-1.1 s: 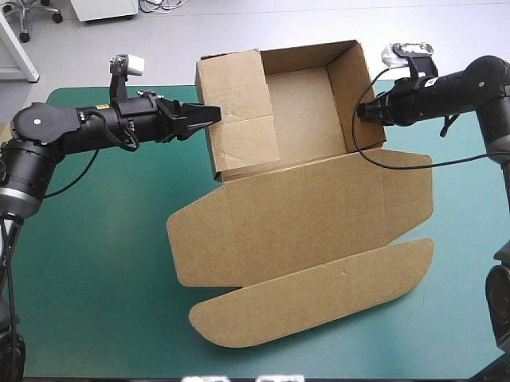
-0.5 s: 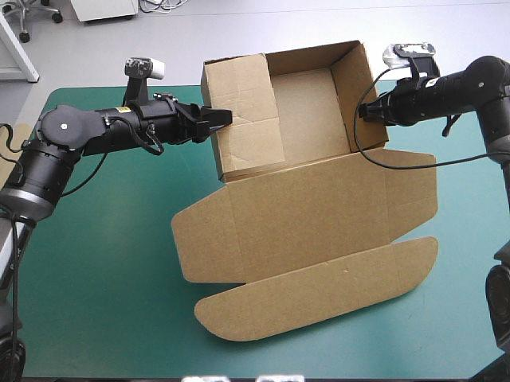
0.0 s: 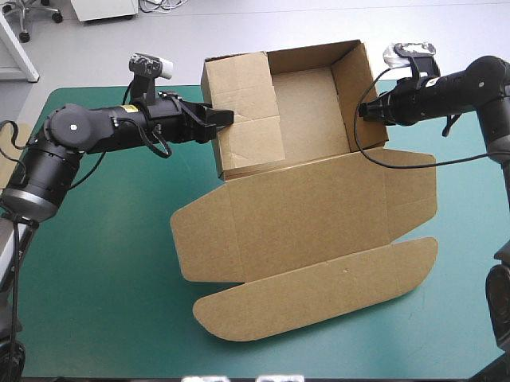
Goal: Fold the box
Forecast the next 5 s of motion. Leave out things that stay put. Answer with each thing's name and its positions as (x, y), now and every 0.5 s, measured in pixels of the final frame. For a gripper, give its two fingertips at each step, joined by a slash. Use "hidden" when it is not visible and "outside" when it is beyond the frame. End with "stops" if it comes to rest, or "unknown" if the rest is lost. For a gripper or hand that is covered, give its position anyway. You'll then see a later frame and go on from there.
brown cardboard box: (300, 199) (297, 198) (302, 195) (295, 185) (281, 188) (267, 191) (256, 195) (255, 198) (264, 198) (270, 199) (263, 205)
left gripper: (233, 114)/(233, 120) (230, 119)/(227, 125) (237, 118)/(233, 125) (233, 102)/(229, 110) (223, 107)/(219, 114) (212, 112)/(208, 118) (203, 117)/(198, 123) (200, 122)/(196, 128) (206, 122)/(202, 129) (209, 124)/(204, 130) (200, 128)/(196, 134)
right gripper: (361, 109)/(366, 115) (359, 109)/(364, 115) (363, 109)/(367, 115) (361, 107)/(366, 113) (344, 112)/(349, 118) (328, 116)/(332, 122) (313, 121)/(318, 127) (310, 125)/(314, 131) (316, 125)/(320, 131) (320, 126)/(324, 131) (316, 131)/(322, 136)

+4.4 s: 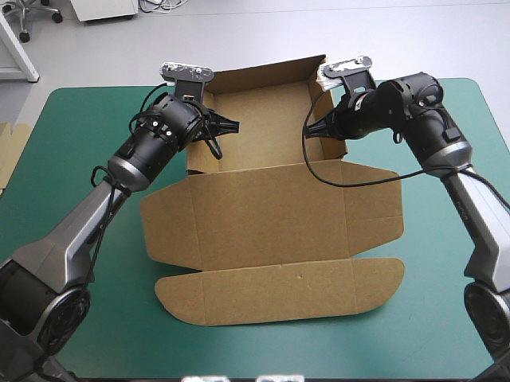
brown cardboard box: (271, 197) (265, 204) (259, 210) (253, 216) (254, 226) (255, 235) (258, 240) stops
left gripper: (211, 123)/(206, 129) (202, 127)/(198, 133) (194, 131)/(189, 137) (185, 135)/(180, 141) (191, 145)/(186, 150) (196, 154)/(191, 159) (200, 160)/(195, 164) (202, 162)/(197, 166) (202, 162)/(197, 166) (206, 160)/(201, 165) (208, 155)/(203, 160)
right gripper: (320, 125)/(325, 131) (317, 130)/(322, 135) (314, 135)/(319, 139) (311, 139)/(316, 143) (311, 150)/(317, 153) (312, 159)/(318, 161) (312, 165)/(318, 167) (312, 166)/(319, 168) (312, 166)/(319, 168) (310, 171)/(317, 172) (305, 167)/(312, 168)

